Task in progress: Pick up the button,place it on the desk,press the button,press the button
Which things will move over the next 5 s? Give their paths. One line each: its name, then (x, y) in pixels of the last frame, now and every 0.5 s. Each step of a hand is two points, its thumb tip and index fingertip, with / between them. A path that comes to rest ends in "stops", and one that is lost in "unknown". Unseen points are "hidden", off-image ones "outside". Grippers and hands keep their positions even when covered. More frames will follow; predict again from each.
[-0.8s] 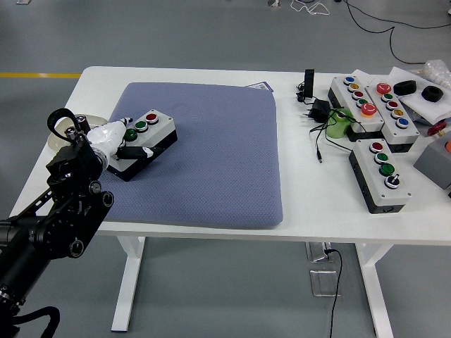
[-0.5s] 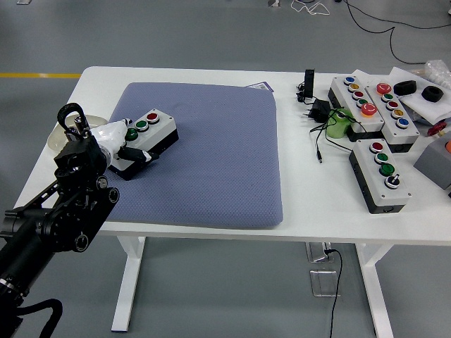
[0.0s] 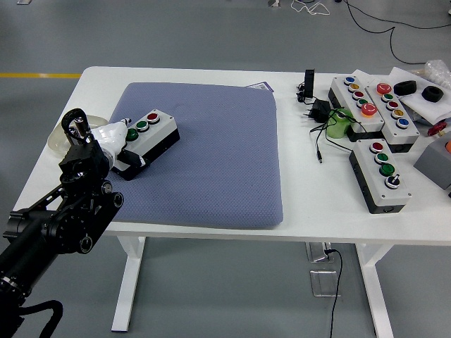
grey push-button control box: (144, 144) (149, 142) (182, 133) (200, 145) (195, 160) (189, 162) stops
left robot hand: (147, 164)/(130, 120) (150, 161)/(137, 120) (177, 154)/(176, 109) (189, 166)/(204, 122) (182, 178)/(203, 137) (178, 177)/(197, 132) (194, 131)/(197, 67) (186, 146)/(200, 114) (183, 158)/(199, 137) (182, 163)/(197, 146) (178, 166)/(195, 148)

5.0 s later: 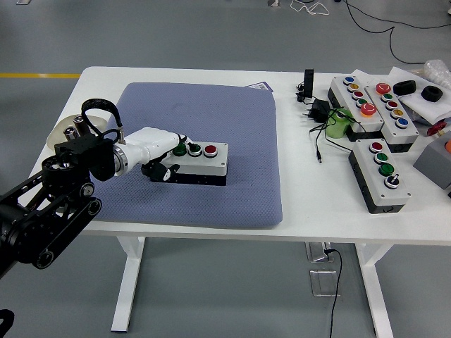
left robot hand: (178, 166)/(195, 148) (194, 159)/(209, 144) (205, 159)/(220, 146) (207, 165)/(222, 152) (204, 162)/(217, 149) (199, 164)/(214, 149) (198, 149)/(212, 134) (173, 91)/(172, 65) (106, 67)/(109, 73) (57, 59)/(77, 67) (26, 54)/(57, 62)

